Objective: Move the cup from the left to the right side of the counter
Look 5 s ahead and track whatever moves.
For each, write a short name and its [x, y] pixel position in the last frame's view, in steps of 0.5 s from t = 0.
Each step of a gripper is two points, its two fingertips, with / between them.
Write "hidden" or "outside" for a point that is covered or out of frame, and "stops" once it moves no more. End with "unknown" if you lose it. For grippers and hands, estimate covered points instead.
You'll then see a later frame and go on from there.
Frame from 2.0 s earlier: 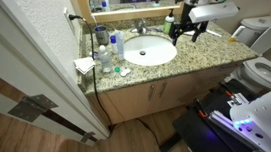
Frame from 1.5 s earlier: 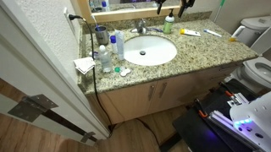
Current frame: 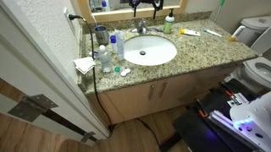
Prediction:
gripper: [152, 18]/[135, 16] [137, 18]/[121, 17] [139, 20]/[124, 20] [126, 21]/[112, 18] [127, 24]/[113, 21] [125, 32]/[112, 30] [119, 30]/[105, 27] [118, 30]/[105, 27] [117, 33]/[104, 29] [116, 34]/[104, 29] [116, 35]/[105, 31]

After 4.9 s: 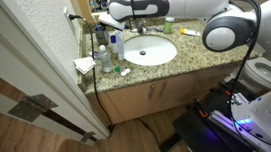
metal cup: [102, 35] [103, 35] [104, 34] [110, 26] [125, 10] [134, 1] hidden hidden hidden [189, 0] [201, 7]
gripper: [116, 35]/[105, 31] [113, 35]/[107, 33] [111, 33]/[111, 33] [116, 26]/[115, 25] [137, 1]/[136, 1] outside outside outside outside outside [208, 1]/[207, 0]

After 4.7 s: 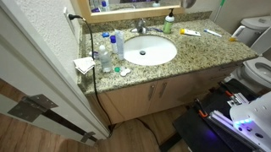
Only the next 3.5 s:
metal cup: [189, 0] [212, 13] [216, 19] [212, 27] [215, 32] stops
blue and white toothbrush: hidden hidden [225, 14] [218, 23] [219, 30] stops
gripper: outside [220, 10]/[219, 9] [223, 16]/[223, 16] [212, 25]/[212, 25] [216, 32]/[216, 32] [215, 31]/[215, 31] [210, 31]/[213, 30] [216, 19]/[222, 16]

